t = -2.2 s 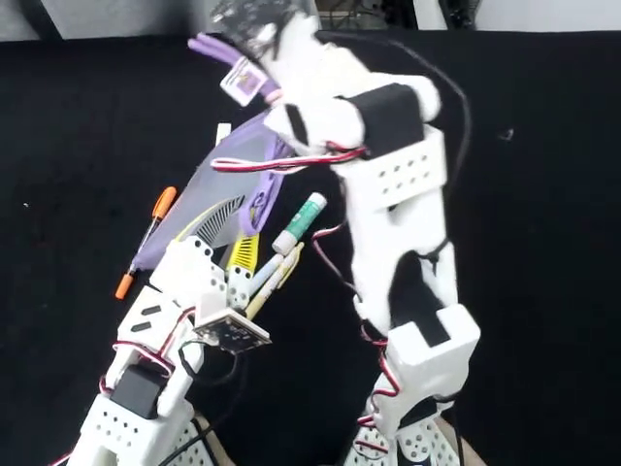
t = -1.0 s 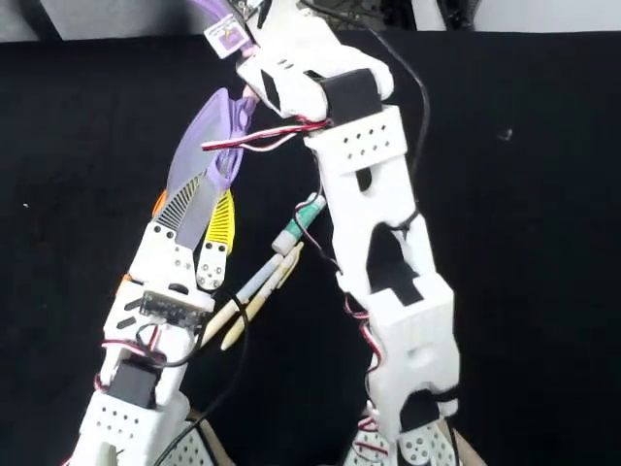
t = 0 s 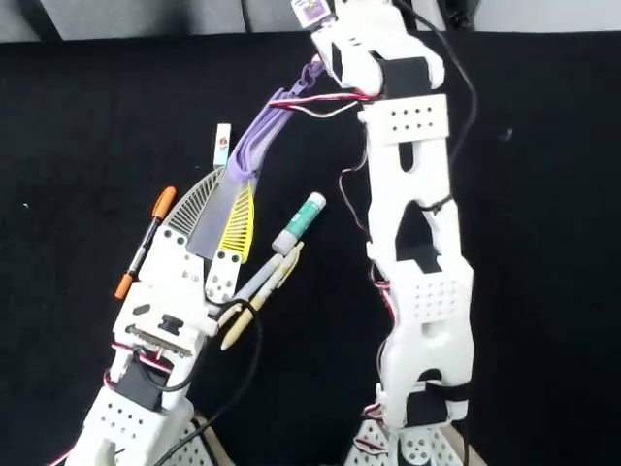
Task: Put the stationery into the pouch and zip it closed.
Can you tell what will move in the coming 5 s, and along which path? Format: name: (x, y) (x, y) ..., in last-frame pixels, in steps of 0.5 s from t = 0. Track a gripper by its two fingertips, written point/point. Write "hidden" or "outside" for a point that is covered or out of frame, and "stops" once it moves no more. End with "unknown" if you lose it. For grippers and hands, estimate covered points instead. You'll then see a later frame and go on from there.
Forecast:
purple mesh pouch: (236, 175) (276, 164) (315, 154) (355, 144) (387, 176) (419, 207) (446, 231) (440, 216) (383, 181) (405, 202) (409, 225)
left gripper: (224, 167)/(249, 181) (208, 169)/(243, 182) (191, 170)/(236, 184) (175, 172)/(230, 185) (157, 187)/(210, 197) (139, 203)/(189, 208) (125, 216)/(173, 217) (126, 217)/(173, 219) (128, 222)/(175, 224) stops
right gripper: (320, 44)/(333, 41) (356, 35)/(369, 32) (391, 26)/(405, 23) (427, 17)/(441, 15) (473, 60)/(488, 58) (520, 102)/(535, 102) (559, 132)/(574, 133) (554, 97)/(572, 99) (511, 22)/(535, 25) (508, 51)/(529, 54) (489, 49)/(511, 51)

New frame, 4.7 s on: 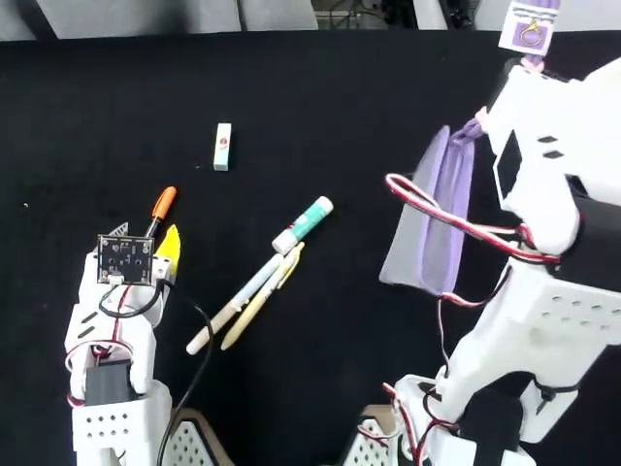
purple mesh pouch: (430, 216) (396, 231) (374, 227) (388, 222) (369, 219) (368, 219) (368, 219) (368, 219) (367, 219) (363, 219) (359, 218)
orange-capped pen: (146, 243) (146, 243) (146, 243) (146, 243) (146, 243) (146, 243) (146, 243) (145, 242) (141, 223) (163, 146) (220, 130)
left gripper: (128, 222)/(175, 224) (128, 222)/(175, 224) (126, 223)/(172, 224) (113, 225)/(160, 224) (102, 246)/(148, 244) (109, 263)/(155, 263) (119, 251)/(158, 252) (129, 237)/(160, 241) (137, 217)/(151, 218) (154, 146)/(175, 143) (213, 130)/(239, 130)
right gripper: (510, 64)/(530, 66) (475, 39)/(498, 41) (450, 63)/(468, 66) (452, 104)/(466, 106) (410, 100)/(424, 102) (410, 99)/(423, 100) (409, 98)/(423, 100) (409, 98)/(423, 100) (407, 98)/(421, 100) (397, 100)/(411, 101) (391, 98)/(404, 100)

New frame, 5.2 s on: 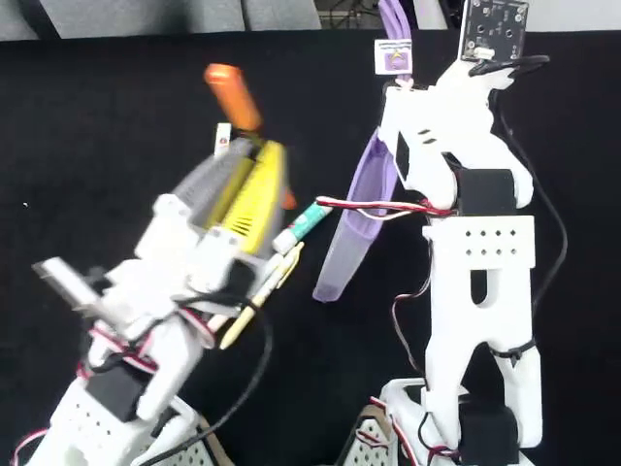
purple mesh pouch: (358, 217) (360, 217) (367, 219) (374, 221) (374, 220) (375, 216) (377, 217) stops
orange-capped pen: (252, 139) (347, 198) (314, 169) (357, 144) (356, 147) (407, 183) (401, 181) (379, 170) (385, 179) (403, 208) (389, 228)
left gripper: (248, 139)/(276, 142) (338, 191)/(363, 206) (306, 162)/(335, 171) (348, 145)/(372, 150) (349, 149)/(376, 156) (399, 178)/(421, 194) (396, 167)/(423, 184) (364, 150)/(408, 170) (376, 153)/(424, 179) (397, 165)/(439, 196) (322, 122)/(364, 143)
right gripper: (389, 96)/(403, 98) (391, 97)/(405, 99) (403, 101)/(416, 103) (410, 102)/(424, 104) (409, 100)/(423, 102) (408, 99)/(422, 101) (414, 99)/(428, 101) stops

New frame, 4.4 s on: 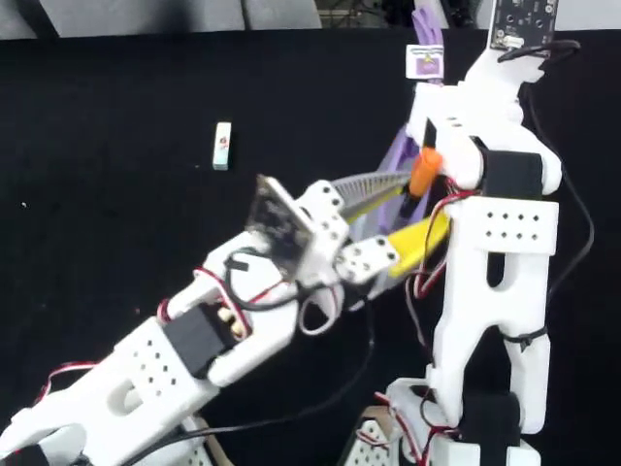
orange-capped pen: (406, 204) (391, 224) (377, 244) (363, 264) stops
grey and cream pen: (235, 304) (235, 304) (235, 304) (235, 304) (235, 304) (235, 304) (235, 304) (235, 304) (233, 300) (230, 291) (226, 282)
left gripper: (412, 174)/(454, 207) (337, 131)/(379, 153) (262, 88)/(303, 100) (186, 45)/(228, 47) (210, 95)/(249, 99) (233, 145)/(270, 150) (243, 191)/(278, 198) (232, 230)/(268, 238) (233, 247)/(262, 259) (237, 253)/(259, 264) (242, 259)/(255, 270)

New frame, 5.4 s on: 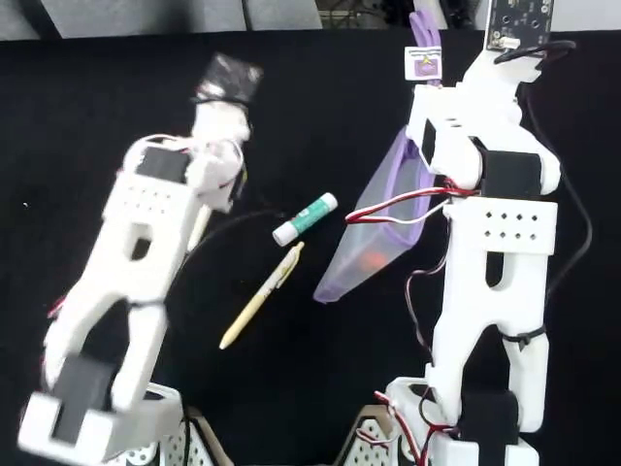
purple mesh pouch: (380, 218) (380, 218) (380, 218) (369, 212) (357, 205) (348, 196) (350, 200) (349, 200) stops
orange-capped pen: (363, 264) (363, 264) (363, 264) hidden hidden hidden (313, 246) (312, 244) stops
grey and cream pen: (212, 192) (230, 87) (298, 131) (320, 140) (342, 149) (327, 135) hidden hidden (326, 228) stops
yellow pen: (262, 295) (262, 295) (262, 295) hidden hidden hidden (244, 284) stops
green glue stick: (305, 219) (305, 219) (305, 219) hidden hidden hidden hidden hidden (293, 202) stops
left gripper: (225, 169)/(242, 173) (215, 70)/(244, 67) (284, 116)/(319, 117) (305, 121)/(340, 125) (325, 126)/(361, 133) (306, 114)/(345, 120) (314, 113)/(358, 131) (284, 150)/(328, 170) (230, 211)/(271, 228) (214, 245)/(251, 259) (231, 252)/(258, 264)

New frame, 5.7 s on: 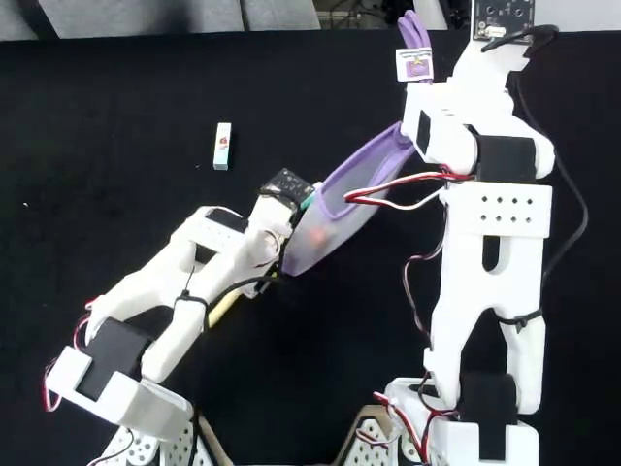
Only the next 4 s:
yellow pen: (243, 282) (216, 166) (244, 87) (291, 108) (324, 156) (332, 183) hidden hidden (318, 210)
green glue stick: (294, 208) (284, 178) stops
left gripper: (254, 262)/(269, 271) (215, 145)/(237, 147) (234, 73)/(264, 72) (280, 101)/(312, 103) (314, 145)/(344, 153) (329, 164)/(368, 184) (323, 151)/(365, 173) (288, 134)/(328, 149) (246, 117)/(283, 124)

